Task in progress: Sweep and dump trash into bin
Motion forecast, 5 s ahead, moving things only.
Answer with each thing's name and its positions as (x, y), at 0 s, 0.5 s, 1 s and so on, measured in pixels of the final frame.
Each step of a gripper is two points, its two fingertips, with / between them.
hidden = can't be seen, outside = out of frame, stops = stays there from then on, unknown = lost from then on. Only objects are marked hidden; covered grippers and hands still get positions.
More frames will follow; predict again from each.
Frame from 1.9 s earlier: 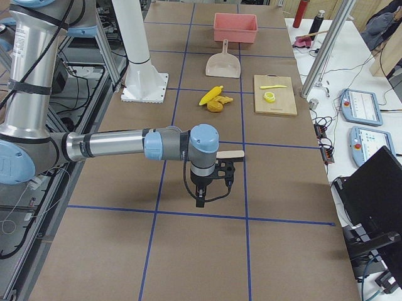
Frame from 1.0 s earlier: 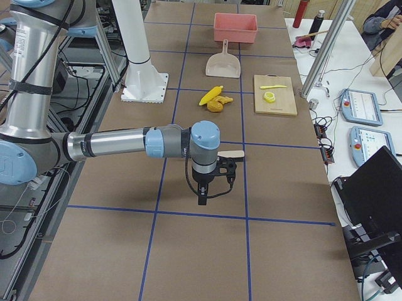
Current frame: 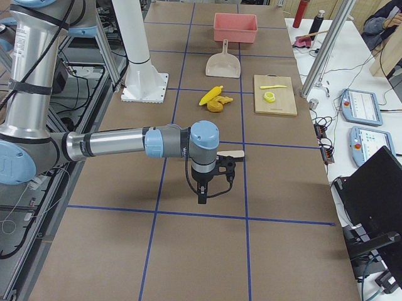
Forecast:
robot's left gripper: outside/(226, 2) outside/(226, 2) outside outside outside outside/(229, 2) (239, 14)/(226, 17) (238, 22)/(225, 24) (235, 34)/(222, 34) (231, 46)/(219, 46) (227, 51)/(215, 51)
robot's right gripper: (202, 180)/(202, 201) (201, 166)/(201, 186) (201, 143)/(201, 159) (202, 145)/(202, 159) (205, 145)/(205, 159) (202, 147)/(202, 162) (200, 150)/(199, 163) (199, 152)/(199, 159) stops

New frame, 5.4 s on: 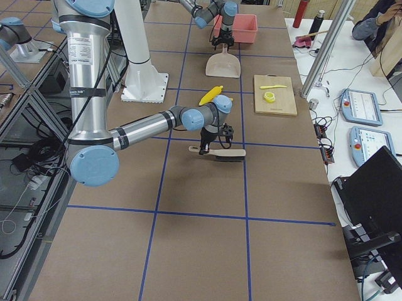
beige hand brush with black bristles: (222, 154) (226, 145) (227, 137) (219, 129) (210, 121) (203, 114) (203, 110) (202, 107) (204, 105) (206, 103) (208, 99)
beige dustpan: (223, 63) (224, 63) (225, 64) (224, 67) (222, 72) (221, 75) (219, 76) stops
brown toy potato: hidden hidden hidden hidden hidden (215, 107) (215, 107) (215, 107) (216, 104) (218, 100) (219, 96)
robot's left gripper: (227, 52)/(215, 51) (223, 53)/(219, 53) (224, 53)/(220, 53) (226, 56)/(222, 55) (224, 60)/(220, 60) (222, 62)/(217, 62) (222, 63)/(217, 62) (220, 65)/(216, 65) stops
robot's right gripper: (201, 150)/(201, 154) (205, 143)/(205, 147) (205, 135)/(205, 140) (201, 130)/(200, 134) (191, 117)/(191, 122) (180, 110)/(180, 115) (178, 108)/(177, 112) (180, 101)/(179, 105) (182, 103)/(181, 107) (185, 99)/(184, 103) (189, 94)/(189, 98)

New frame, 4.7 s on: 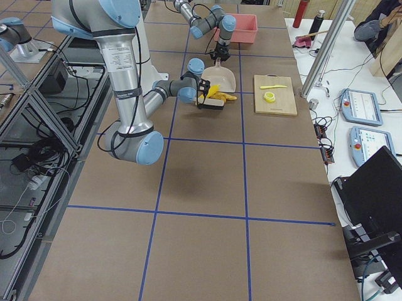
beige hand brush with black bristles: (207, 102) (209, 98) (208, 92) (210, 90) (214, 92) (219, 94) (221, 97) (224, 101) (225, 100) (223, 96) (219, 91)
yellow toy corn cob: (209, 93) (205, 92) (203, 89) (203, 87) (203, 86) (204, 86) (204, 86) (205, 86) (206, 87) stops
brown toy potato: (218, 99) (220, 95) (220, 88) (220, 83) (220, 82) stops
tan toy ginger root: (227, 97) (230, 93) (231, 91) (231, 90) (231, 89) (231, 88) (231, 89) (232, 90) (232, 89) (231, 86) (231, 84)
robot's right gripper: (187, 97)/(186, 100) (190, 92)/(189, 96) (190, 87)/(189, 90) (189, 83)/(188, 86) (192, 81)/(191, 84) (200, 88)/(199, 92) (212, 100)/(212, 104) (209, 102)/(210, 105) (208, 100)/(209, 103) (205, 95)/(206, 99) (200, 89)/(200, 93)

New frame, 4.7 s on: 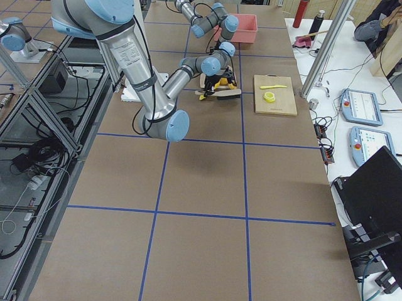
beige hand brush with black bristles: (222, 94) (217, 88) (212, 83) (207, 77) (207, 82) (208, 87) (206, 94) (205, 101) (206, 99) (207, 97) (208, 92)
yellow toy corn cob: (209, 90) (207, 88) (205, 86) (203, 84) (208, 85) (212, 86) (214, 86) (214, 87) (212, 86) (210, 85) (211, 80)
robot's right gripper: (204, 94)/(205, 97) (197, 86)/(197, 89) (190, 79)/(191, 82) (189, 74)/(189, 77) (192, 72)/(192, 75) (191, 82)/(191, 85) (181, 92)/(180, 95) (186, 99)/(186, 102) (194, 101)/(194, 104) (192, 95)/(192, 98) (187, 89)/(187, 92)

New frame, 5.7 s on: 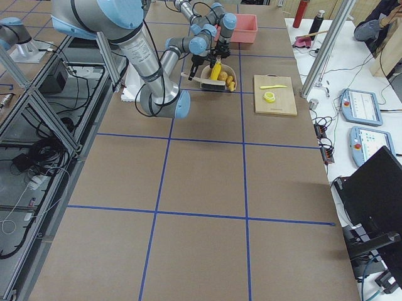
beige hand brush with black bristles: (207, 83) (207, 79) (211, 81) (217, 84) (219, 98) (220, 116) (220, 135) (222, 142) stops
beige dustpan: (219, 76) (219, 76) (220, 75) (221, 75) (224, 70) (228, 63) (233, 56) (239, 44) (247, 29) (250, 17) (247, 9)
yellow toy corn cob: (216, 71) (217, 71) (217, 72) (217, 73) (219, 69) (222, 63) (225, 57) (231, 46) (238, 32) (241, 21) (239, 12)
brown toy potato: (222, 77) (222, 77) (223, 77) (224, 77) (227, 71) (231, 64) (235, 56) (240, 44) (247, 29) (251, 21) hidden
tan toy ginger root: (231, 83) (231, 83) (232, 82) (233, 80) (236, 73) (240, 64) (245, 56) (251, 43) (257, 28) (261, 19) hidden
robot's left gripper: (220, 63)/(215, 62) (221, 63)/(216, 63) (221, 64)/(217, 63) (223, 63)/(218, 63) (224, 64)/(220, 64) (226, 66)/(221, 66) (227, 55)/(222, 56) (233, 36)/(229, 38) (239, 23)/(235, 25) (236, 14)/(232, 15) (232, 5)/(229, 6)
robot's right gripper: (190, 78)/(189, 80) (189, 74)/(189, 76) (190, 73)/(189, 75) (196, 77)/(195, 79) (204, 93)/(203, 96) (201, 114)/(201, 117) (198, 136)/(199, 139) (201, 143)/(202, 146) (204, 139)/(203, 143) stops

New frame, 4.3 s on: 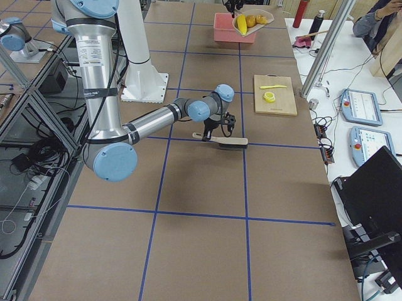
beige dustpan: (252, 21) (248, 13) (245, 5) hidden hidden hidden (227, 1) (230, 1) (233, 1) stops
yellow toy corn cob: (242, 24) (240, 16) (238, 7) hidden hidden hidden (223, 1) (224, 1) (226, 2) (228, 4) (232, 13)
robot's left gripper: (237, 18)/(234, 19) (234, 9)/(231, 10) (228, 1)/(226, 2) outside outside outside outside outside outside outside outside
robot's right gripper: (204, 137)/(204, 141) (203, 137)/(203, 141) (203, 137)/(202, 141) (204, 136)/(202, 143) (206, 132)/(204, 145) (221, 135)/(220, 150) (223, 165)/(226, 182) (208, 189)/(210, 209) (204, 190)/(204, 211) (203, 190)/(202, 212) (205, 188)/(204, 209)

